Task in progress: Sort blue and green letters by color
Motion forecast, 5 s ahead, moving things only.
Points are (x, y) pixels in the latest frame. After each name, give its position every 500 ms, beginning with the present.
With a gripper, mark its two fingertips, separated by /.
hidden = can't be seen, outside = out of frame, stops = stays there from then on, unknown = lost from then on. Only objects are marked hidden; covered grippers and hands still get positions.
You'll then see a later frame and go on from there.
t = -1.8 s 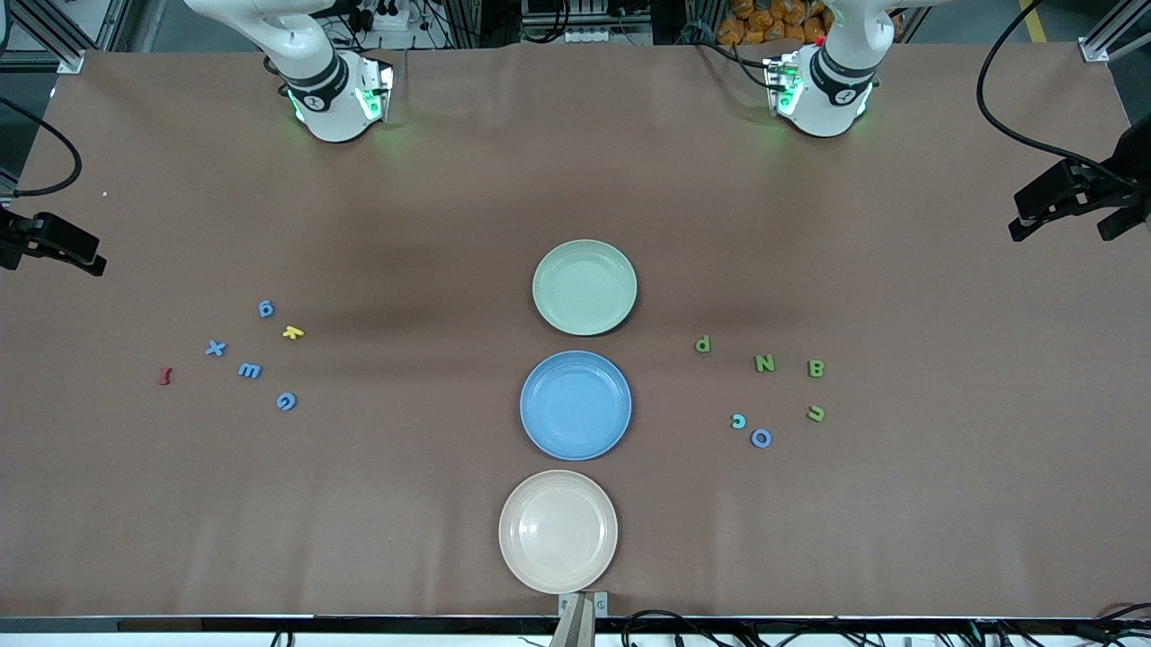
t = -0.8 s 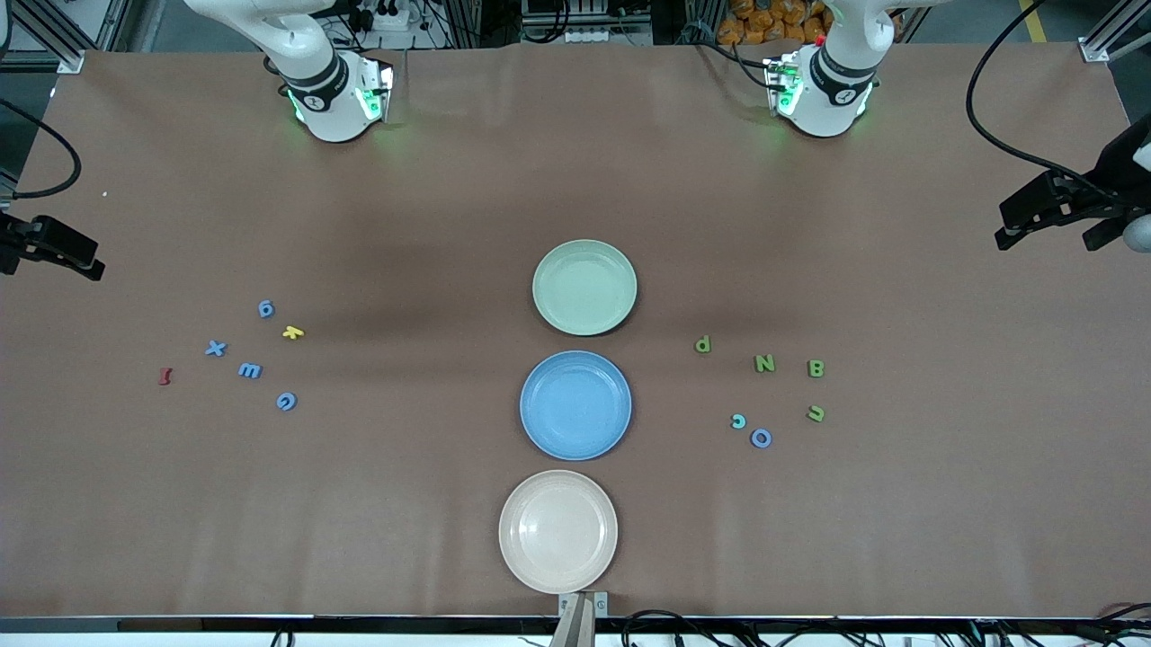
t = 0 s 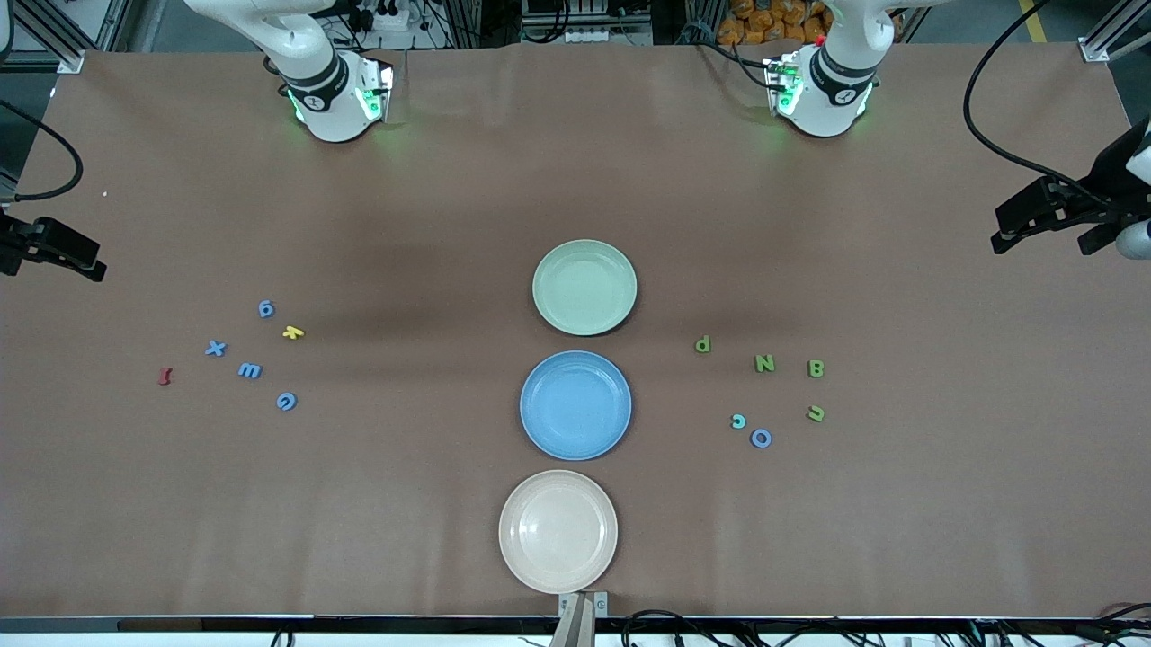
robot's left gripper: (996, 249)/(1076, 249) (996, 250)/(1076, 250) (996, 250)/(1076, 250) (990, 250)/(1070, 251) (989, 251)/(1069, 252) (1016, 221)/(1103, 222) (1051, 213)/(1136, 207) (1090, 211)/outside (1072, 213)/outside (1019, 234)/(1094, 229) (886, 289)/(951, 291)
robot's right gripper: (22, 269)/(100, 274) (23, 269)/(101, 274) (24, 269)/(101, 274) (24, 269)/(102, 275) (26, 270)/(103, 275) (26, 270)/(104, 275) (25, 274)/(103, 279) (27, 277)/(104, 282) (27, 277)/(105, 282) (27, 277)/(105, 282) (33, 297)/(109, 302)

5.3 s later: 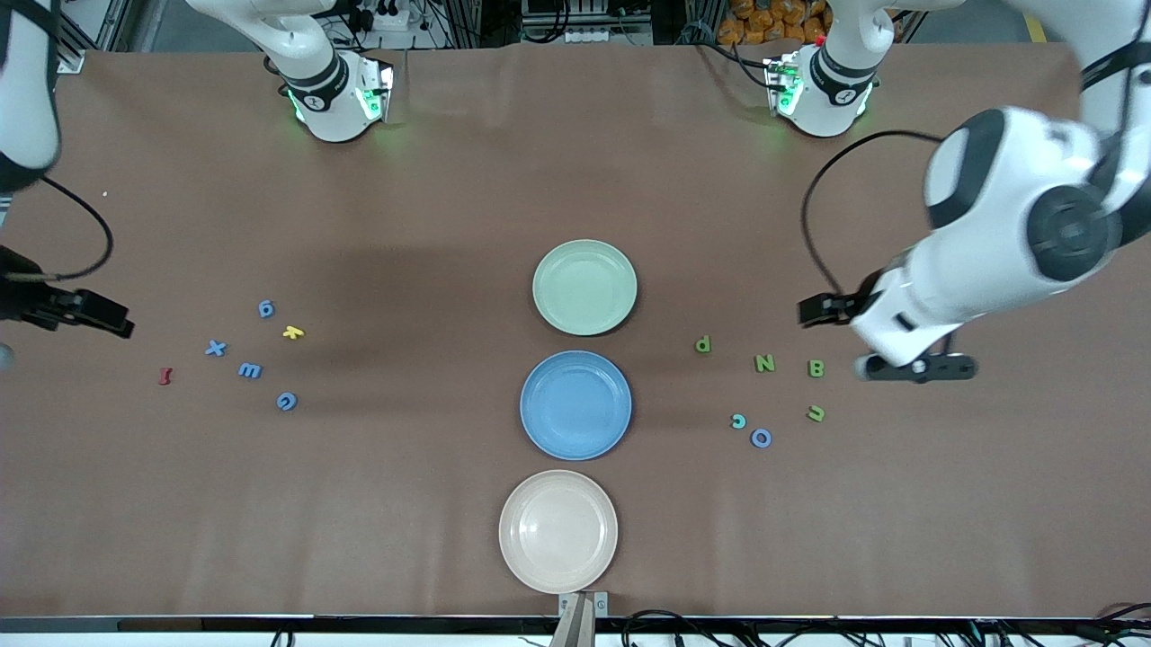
blue letter E: (250, 370) (250, 370) (250, 370) (250, 370) (250, 370) (250, 370) (250, 370) hidden hidden (462, 395) (521, 396)
robot's left gripper: (809, 321)/(871, 321) (730, 356)/(786, 351) (709, 364)/(757, 361) (684, 339)/(730, 332) (684, 347)/(729, 341) (683, 348)/(726, 342) (695, 349)/(708, 347) (696, 353)/(709, 351) (686, 350)/(700, 347) (619, 305)/(633, 302) (577, 276)/(593, 272)
robot's right gripper: (58, 323)/(126, 329) (124, 339)/(176, 349) (182, 348)/(228, 359) (203, 369)/(245, 381) (217, 367)/(257, 380) (232, 361)/(263, 371) (241, 365)/(257, 371) (264, 382)/(280, 390) (360, 393)/(375, 404) (462, 379)/(478, 390) (506, 410)/(523, 420)

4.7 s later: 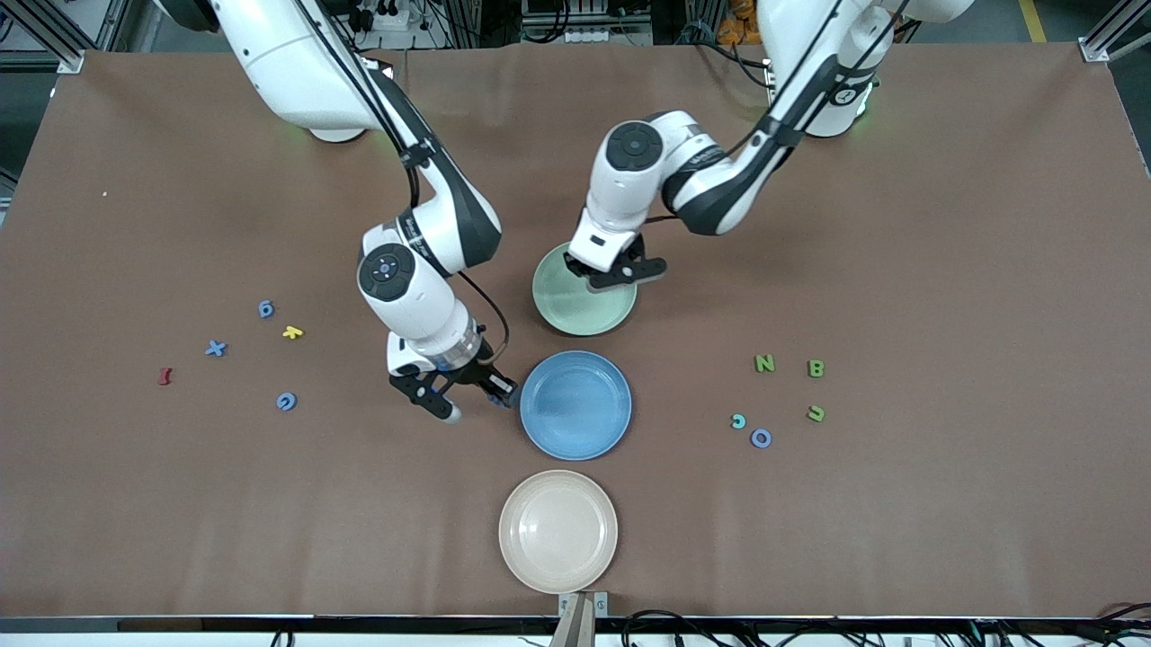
blue letter E: (505, 397) (535, 395) (558, 394) (565, 395) (573, 397) stops
robot's left gripper: (590, 280)/(603, 277) (575, 285)/(606, 277) (628, 328)/(674, 318) (708, 368)/(757, 363) (768, 384)/(817, 384) (782, 390)/(831, 397) (794, 399)/(840, 418) (797, 407)/(842, 432) (806, 407)/(851, 430) (797, 407)/(842, 427) (812, 414)/(836, 424)
robot's right gripper: (493, 391)/(509, 401) (518, 415)/(535, 423) (556, 390)/(572, 398) (565, 385)/(588, 395) (507, 386)/(549, 403) (374, 400)/(421, 414) (288, 396)/(334, 406) (250, 397)/(294, 407) (262, 395)/(304, 405) (272, 397)/(301, 404) (285, 406)/(300, 409)

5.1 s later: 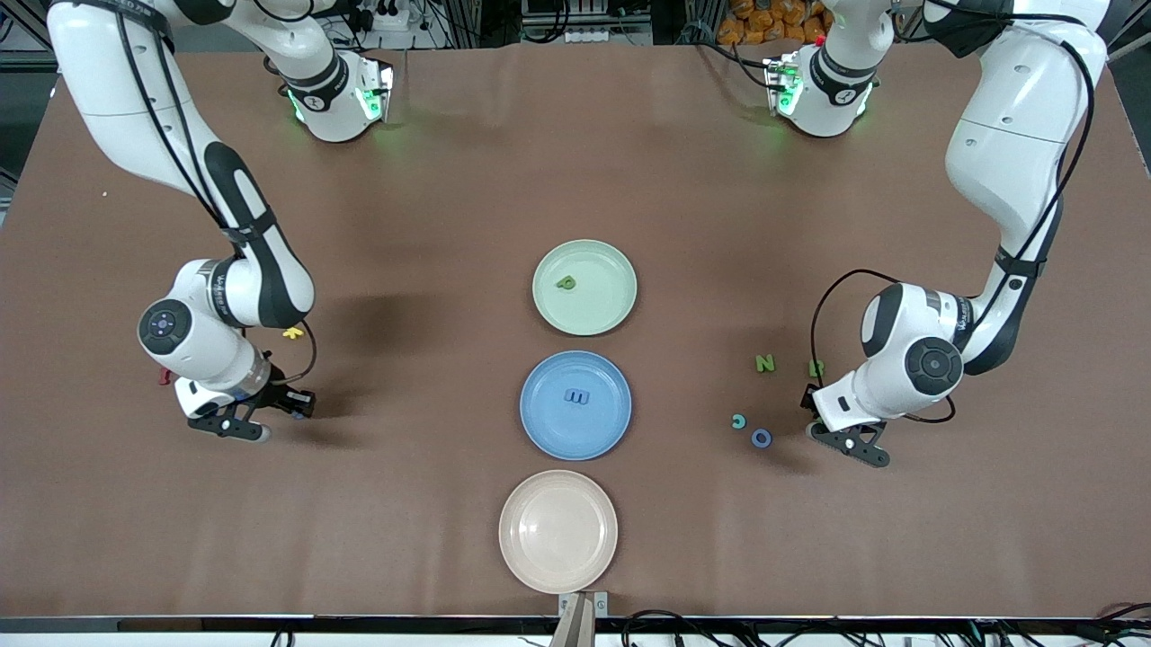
blue round letter G: (299, 412) (364, 420) (453, 416) (514, 413) (546, 409) stops
robot's left gripper: (815, 415)/(833, 423) (813, 416)/(830, 422) (804, 420)/(818, 424) (767, 414)/(782, 417) (691, 366)/(706, 367) (656, 315)/(670, 315) (615, 280)/(629, 279) (612, 289)/(654, 285) (666, 316)/(715, 312) (713, 334)/(761, 335) (757, 348)/(805, 346)
robot's right gripper: (291, 409)/(307, 412) (359, 420)/(376, 423) (443, 416)/(462, 416) (504, 416)/(522, 414) (531, 408)/(560, 404) (463, 426)/(513, 421) (337, 444)/(388, 435) (221, 422)/(273, 417) (155, 382)/(204, 387) (176, 362)/(218, 375) (188, 343)/(225, 359)

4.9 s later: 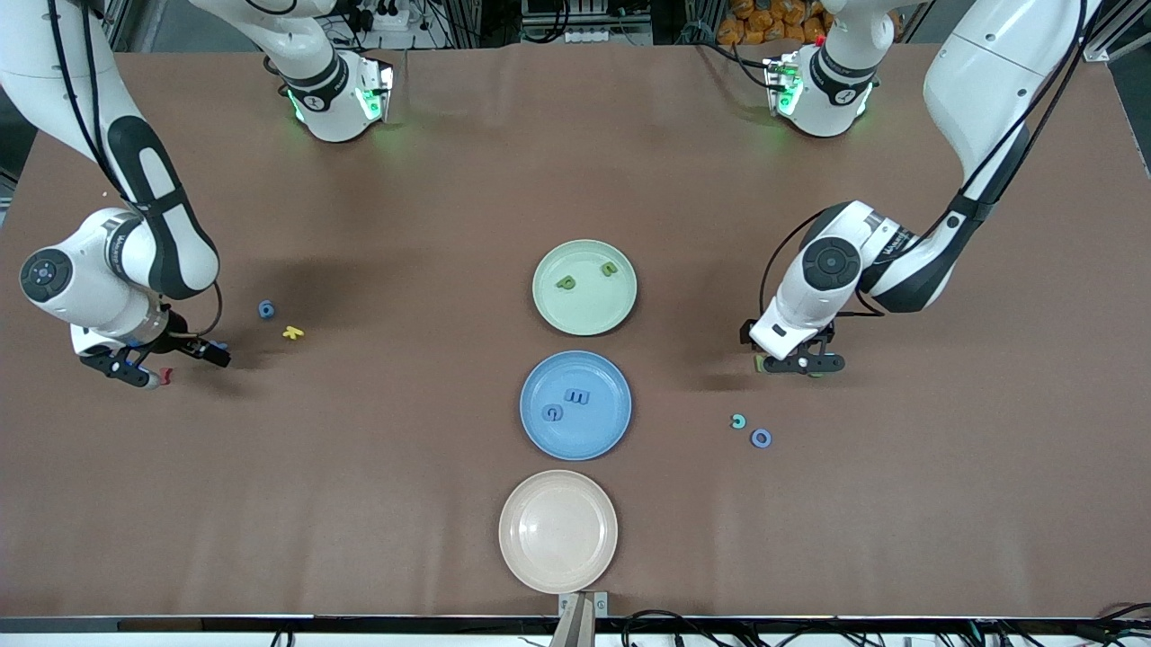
blue letter X: (216, 349) (215, 350) (215, 351) (221, 356) (266, 384) (350, 409) (443, 423) (512, 426) (546, 423) (581, 421) (584, 421)
green letter N: (764, 363) hidden hidden hidden hidden hidden hidden hidden hidden hidden (608, 297)
robot's left gripper: (755, 346)/(803, 345) (752, 353)/(798, 351) (750, 363)/(796, 361) (746, 366)/(792, 363) (750, 366)/(772, 366) (751, 367)/(767, 365) (721, 354)/(737, 352) (691, 340)/(707, 337) (639, 310)/(655, 306) (603, 285)/(620, 280) (601, 293)/(645, 278)
robot's right gripper: (186, 345)/(224, 362) (197, 337)/(225, 350) (206, 339)/(226, 348) (211, 345)/(225, 351) (248, 375)/(261, 383) (344, 400)/(359, 408) (439, 417)/(456, 422) (510, 418)/(527, 422) (548, 401)/(568, 408) (509, 400)/(552, 414) (413, 423)/(459, 433)

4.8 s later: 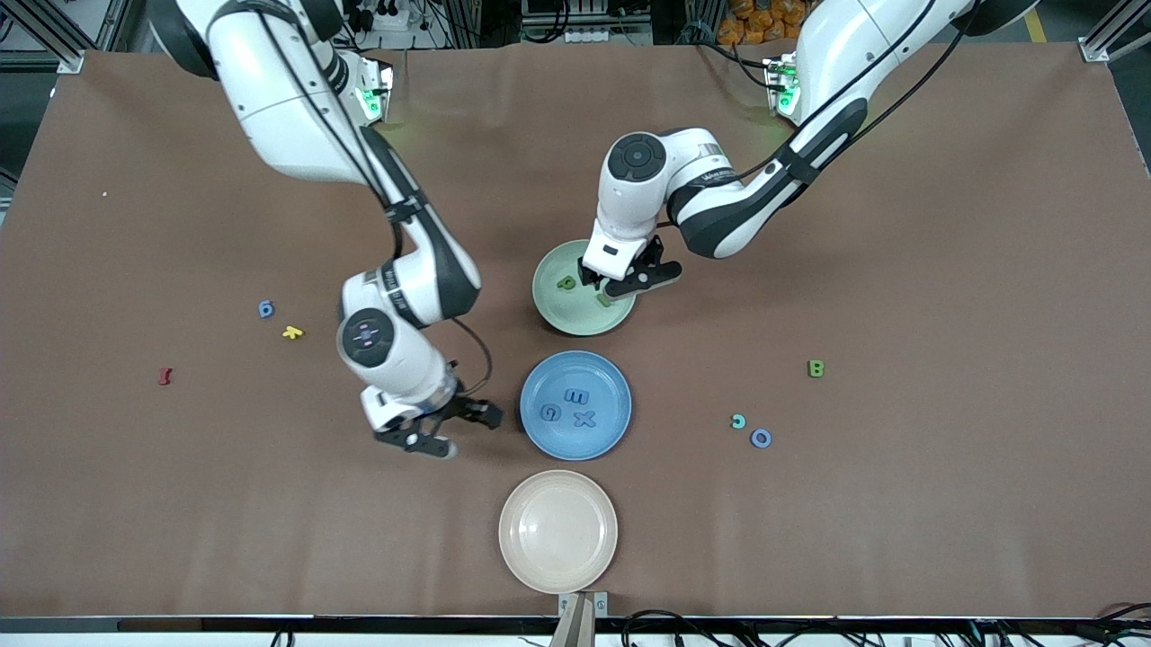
green letter B: (817, 368) (817, 368) (817, 368) hidden hidden (817, 368) (817, 368) (817, 368) hidden (807, 368) (789, 368)
robot's left gripper: (597, 287)/(635, 274) (626, 315)/(670, 298) (679, 346)/(725, 333) (743, 354)/(792, 347) (788, 358)/(838, 356) (796, 363)/(845, 362) (793, 367)/(840, 367) (794, 367)/(841, 367) (804, 370)/(824, 371) (809, 372)/(823, 373) (773, 367)/(787, 366)
robot's right gripper: (444, 414)/(490, 425) (330, 418)/(379, 418) (230, 379)/(280, 371) (220, 345)/(268, 336) (232, 323)/(278, 315) (231, 312)/(276, 304) (240, 311)/(284, 303) (249, 310)/(283, 304) (259, 314)/(271, 312) (250, 333)/(263, 331) (321, 355)/(335, 355)

